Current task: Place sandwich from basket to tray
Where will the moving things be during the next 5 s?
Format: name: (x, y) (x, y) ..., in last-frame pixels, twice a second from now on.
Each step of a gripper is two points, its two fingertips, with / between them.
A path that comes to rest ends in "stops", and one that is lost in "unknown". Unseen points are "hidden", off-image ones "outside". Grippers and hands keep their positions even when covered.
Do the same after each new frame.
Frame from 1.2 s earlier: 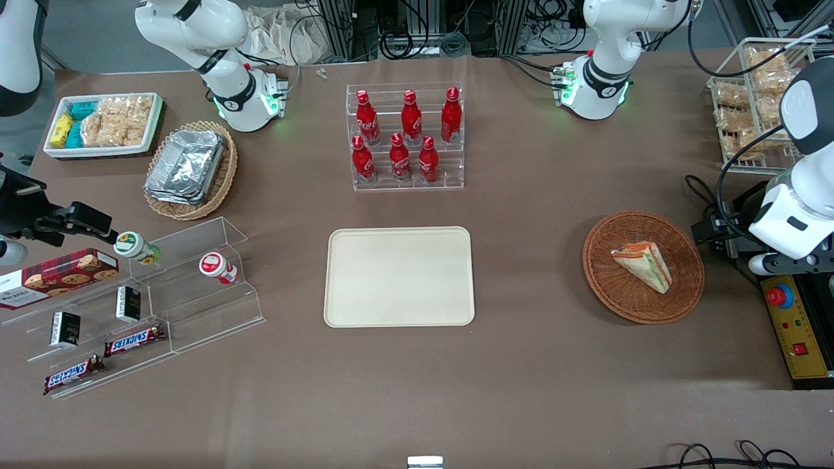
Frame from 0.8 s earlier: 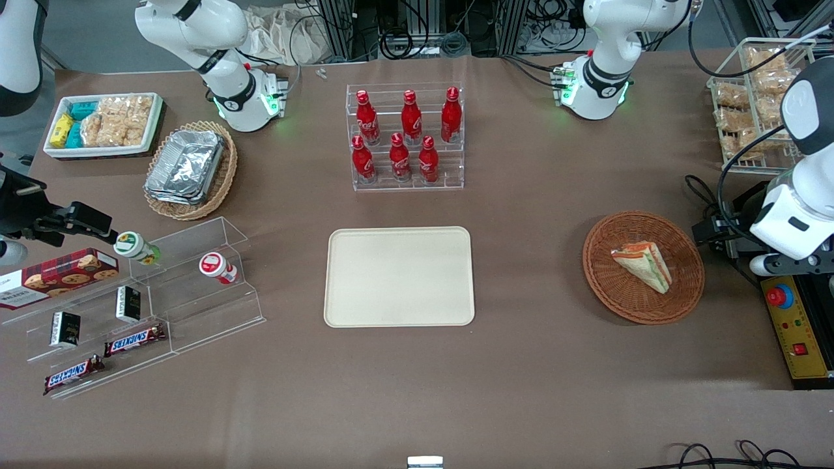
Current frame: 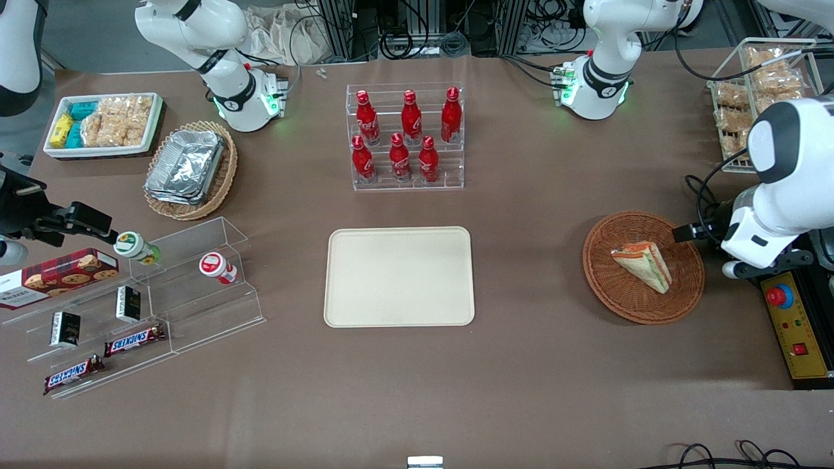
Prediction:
wrapped triangular sandwich: (645, 264) (645, 264) (645, 264) (645, 263) (643, 253) (606, 240) (550, 238) (505, 249) (479, 257) (453, 266) (447, 269)
right gripper: (674, 231)/(678, 242) (662, 246)/(659, 258) (652, 259)/(642, 272) (651, 258)/(641, 270) (652, 246)/(641, 259) (611, 229)/(599, 240) (554, 227)/(538, 237) (515, 250)/(497, 256) (489, 260)/(470, 264) (462, 270)/(444, 271) (459, 273)/(436, 275)

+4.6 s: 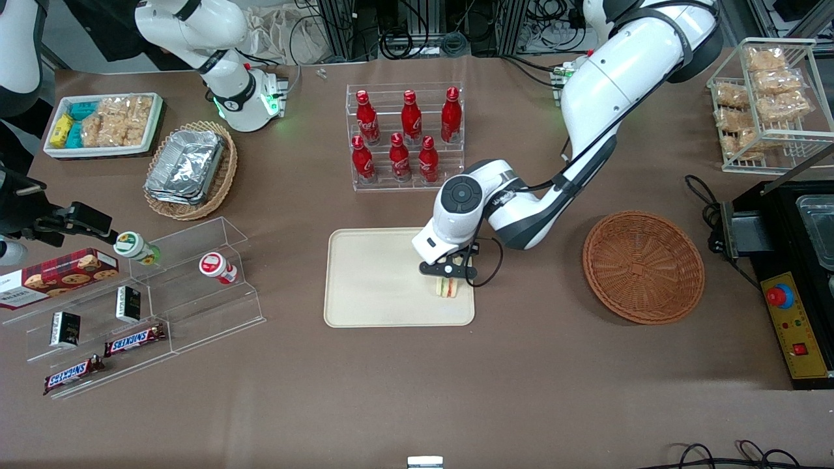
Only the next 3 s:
right gripper: (455, 272)/(437, 274) (460, 274)/(435, 275) (489, 253)/(465, 259) (542, 251)/(525, 259) (595, 248)/(585, 259) (637, 244)/(633, 256) (670, 239)/(671, 252)

